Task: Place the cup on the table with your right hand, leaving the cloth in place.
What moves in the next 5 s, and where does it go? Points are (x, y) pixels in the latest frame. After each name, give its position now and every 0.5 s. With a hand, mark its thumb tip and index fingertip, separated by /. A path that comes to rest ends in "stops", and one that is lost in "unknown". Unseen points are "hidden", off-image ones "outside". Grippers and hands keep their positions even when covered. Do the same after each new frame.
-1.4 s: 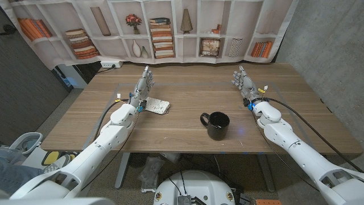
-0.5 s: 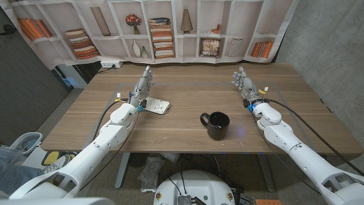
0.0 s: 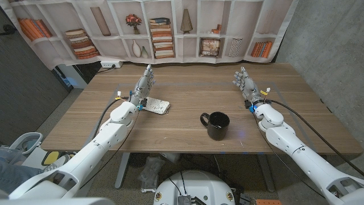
right robot hand: (242, 67)/(236, 72) (243, 67)/(237, 73) (244, 68)/(237, 73) (245, 68)/(238, 73) (247, 70)/(239, 74) (249, 71)/(241, 75) (250, 73)/(241, 77) (251, 75)/(242, 78) (252, 77)/(243, 79) stops

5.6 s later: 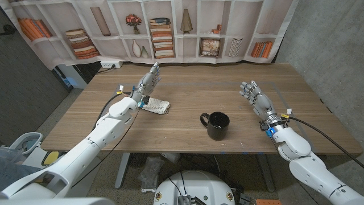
left robot hand: (157, 63)/(159, 67) (158, 63)/(160, 67) (158, 62)/(160, 67) (157, 63)/(159, 67) (157, 63)/(159, 67) (158, 63)/(159, 68) (160, 63)/(161, 67) (162, 63)/(163, 67) (164, 63)/(165, 67) stops
right robot hand: (252, 81)/(243, 83) (253, 83)/(243, 84) (253, 84)/(244, 85) (254, 86)/(244, 87) (255, 88)/(244, 89) (254, 91)/(244, 91) (254, 94)/(244, 93) (253, 96)/(243, 96) (253, 100)/(243, 99) (252, 103)/(243, 101) (247, 105)/(241, 103)

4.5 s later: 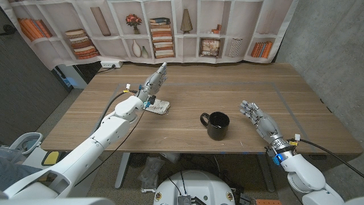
right robot hand: (252, 103)/(243, 101) (247, 105)/(241, 103) (242, 108)/(238, 104) (237, 111)/(236, 105) (234, 116)/(235, 104) (230, 120)/(236, 103) (225, 122)/(235, 102) (222, 125)/(234, 104) (220, 127)/(233, 105) (219, 129)/(233, 107) (217, 130)/(233, 107)

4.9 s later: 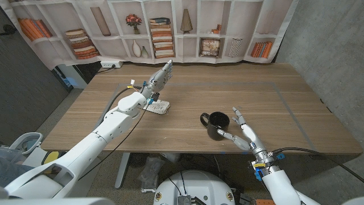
right robot hand: (218, 130)/(233, 108) (216, 130)/(231, 107) (214, 130)/(229, 106) (212, 129)/(227, 105) (211, 129)/(226, 106) (210, 129)/(225, 107) (210, 128)/(223, 108) (210, 128)/(221, 110) (210, 128)/(221, 110) stops

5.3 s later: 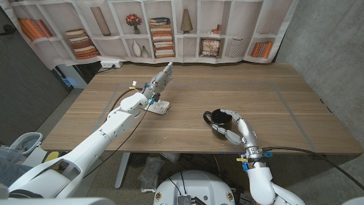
black mug: (220, 122) (222, 120) (223, 118) (227, 116) (231, 115) (238, 115) (243, 115) (249, 116) (254, 116) (258, 116) (263, 117)
left robot hand: (171, 62)/(172, 67) (171, 61)/(172, 66) (170, 60)/(171, 64) (170, 58)/(172, 63) (171, 56)/(172, 61) (172, 56)/(173, 61) stops
right robot hand: (213, 125)/(221, 110) (215, 123)/(223, 108) (217, 120)/(225, 106) (220, 118)/(228, 104) (225, 116)/(234, 102) (231, 115)/(241, 102) (237, 115)/(247, 102) (242, 114)/(253, 103) (247, 114)/(258, 104) (252, 114)/(264, 104) (257, 114)/(269, 104)

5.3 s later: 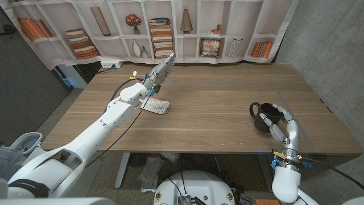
black mug: (267, 117) (273, 119) (277, 120) (279, 120) (281, 121) (281, 122) (281, 122) (280, 122) (278, 122) stops
left robot hand: (173, 53)/(174, 59) (174, 53)/(175, 58) (176, 53)/(176, 58) (177, 53)/(177, 58) (179, 53)/(178, 59) (180, 54)/(179, 59) (180, 54)/(180, 59) (179, 55)/(179, 60) stops
right robot hand: (260, 114)/(273, 105) (267, 116)/(280, 107) (271, 116)/(284, 109) (273, 116)/(286, 109) (276, 116)/(289, 110) (276, 117)/(290, 111) (275, 119)/(289, 112) (273, 120)/(287, 112) stops

